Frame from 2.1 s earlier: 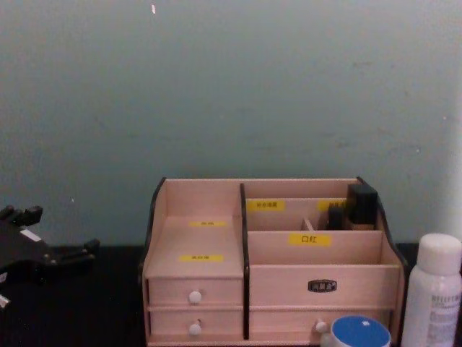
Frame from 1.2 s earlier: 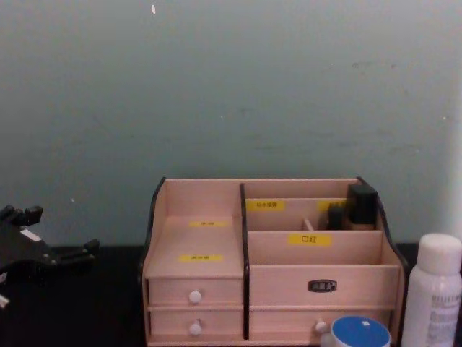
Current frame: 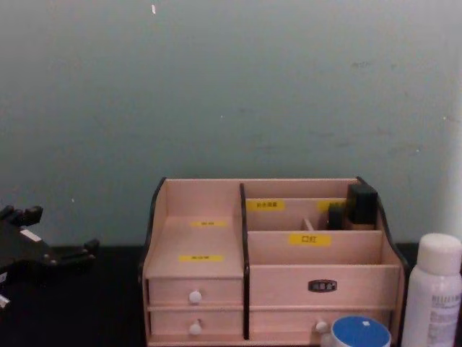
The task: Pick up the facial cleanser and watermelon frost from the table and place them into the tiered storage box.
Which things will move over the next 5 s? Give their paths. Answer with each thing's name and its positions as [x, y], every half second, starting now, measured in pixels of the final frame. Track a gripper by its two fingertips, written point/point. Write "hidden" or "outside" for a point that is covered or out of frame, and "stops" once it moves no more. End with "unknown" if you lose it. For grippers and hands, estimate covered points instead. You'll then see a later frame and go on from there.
white spray bottle: [433, 301] [433, 301] [433, 301] [433, 301] [433, 301] [433, 301] [433, 301] [430, 299] [432, 294] [445, 227] [398, 179]
robot's right gripper: [451, 251]/outside outside outside [452, 319]/outside [415, 310]/outside [400, 307]/[449, 283] [402, 307]/[449, 283] [410, 301]/[440, 287] [415, 290]/[445, 276] [433, 210]/outside [380, 161]/[408, 153]

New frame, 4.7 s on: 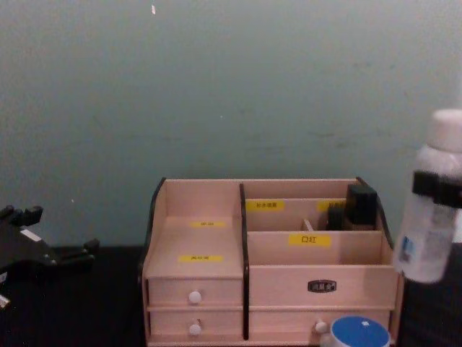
white spray bottle: [435, 196] [373, 168] [320, 154] [299, 163] [285, 175] [285, 192] [289, 204] [290, 205] stops
robot's right gripper: [420, 179]/[448, 170] [357, 155]/[384, 147] [305, 142]/[331, 135] [281, 146]/[307, 139] [269, 164]/[294, 157] [271, 184]/[296, 176] [275, 196]/[300, 188] [277, 197]/[302, 190] [270, 199]/[309, 188] [271, 188]/[313, 175] [296, 207]/[338, 187]

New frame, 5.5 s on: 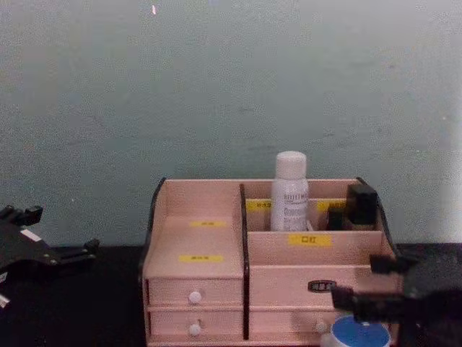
robot's right gripper: [336, 294]/[374, 261] [364, 345]/[398, 303] outside/[404, 322] outside/[396, 325] outside/[383, 324] outside/[377, 322] outside/[373, 319] outside/[374, 322] outside/[375, 322] outside/[370, 326] outside/[369, 320]

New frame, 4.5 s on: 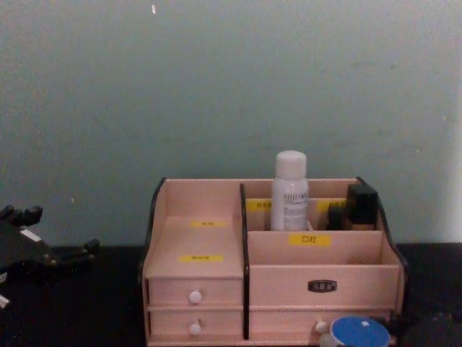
clear jar with blue lid: [357, 341] [355, 338] [320, 289] [286, 241] [254, 211] [228, 208] [205, 208] [200, 220] [201, 223] stops
robot's right gripper: outside/[370, 326] outside/[369, 320] [331, 284]/[357, 258] [278, 223]/[306, 202] [232, 192]/[260, 176] [202, 183]/[231, 170] [187, 199]/[216, 185] [183, 212]/[212, 197] [184, 215]/[214, 201] [180, 218]/[220, 198] [180, 202]/[220, 183]

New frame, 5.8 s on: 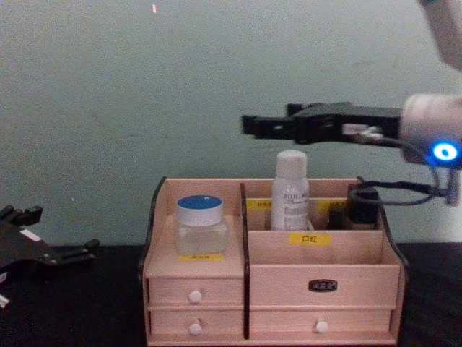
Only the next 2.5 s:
robot's right gripper: [247, 125]/[290, 111] [366, 121]/[414, 112] [428, 190]/outside [432, 253]/outside [434, 265]/outside [433, 265]/outside

